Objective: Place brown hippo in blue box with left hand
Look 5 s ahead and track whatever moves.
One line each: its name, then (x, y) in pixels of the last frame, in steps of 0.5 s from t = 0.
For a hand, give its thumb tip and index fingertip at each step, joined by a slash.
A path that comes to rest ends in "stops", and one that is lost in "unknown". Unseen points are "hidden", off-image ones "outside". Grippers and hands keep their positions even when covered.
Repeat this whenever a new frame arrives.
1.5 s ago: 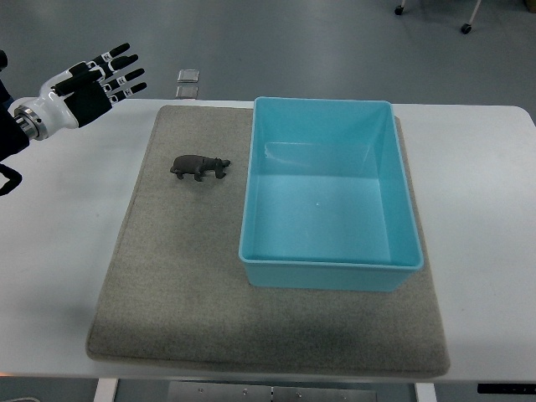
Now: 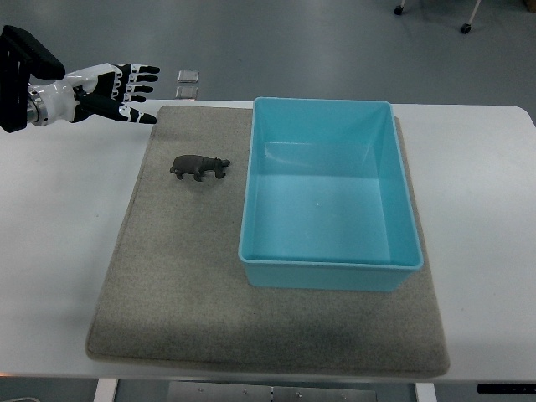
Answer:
brown toy hippo: (199, 167) (199, 167) (199, 167) (199, 167) (199, 167) (200, 166) (198, 162) (193, 153) (170, 100) (241, 127) (318, 161)
black and white robot hand: (155, 121)/(158, 70) (166, 140)/(178, 89) (176, 160)/(197, 108) (187, 179)/(217, 127) (190, 177)/(212, 144) (192, 175)/(208, 155) (190, 171)/(206, 153) (184, 162)/(201, 143) (158, 109)/(177, 89) (229, 134)/(248, 116) (305, 167)/(325, 151)

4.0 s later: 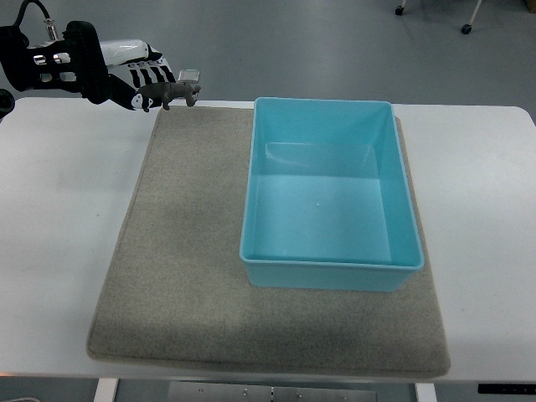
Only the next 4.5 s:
brown toy hippo: (167, 94) (247, 129) (318, 162) (321, 176) (320, 196) stops
black and white robot hand: (156, 103)/(174, 84) (235, 137)/(254, 119) (305, 168)/(326, 151) (307, 173)/(334, 143) (302, 139)/(322, 70) (227, 81)/(227, 43) (166, 62)/(172, 48) (150, 62)/(160, 55) (149, 69)/(159, 62) (150, 70)/(160, 63)

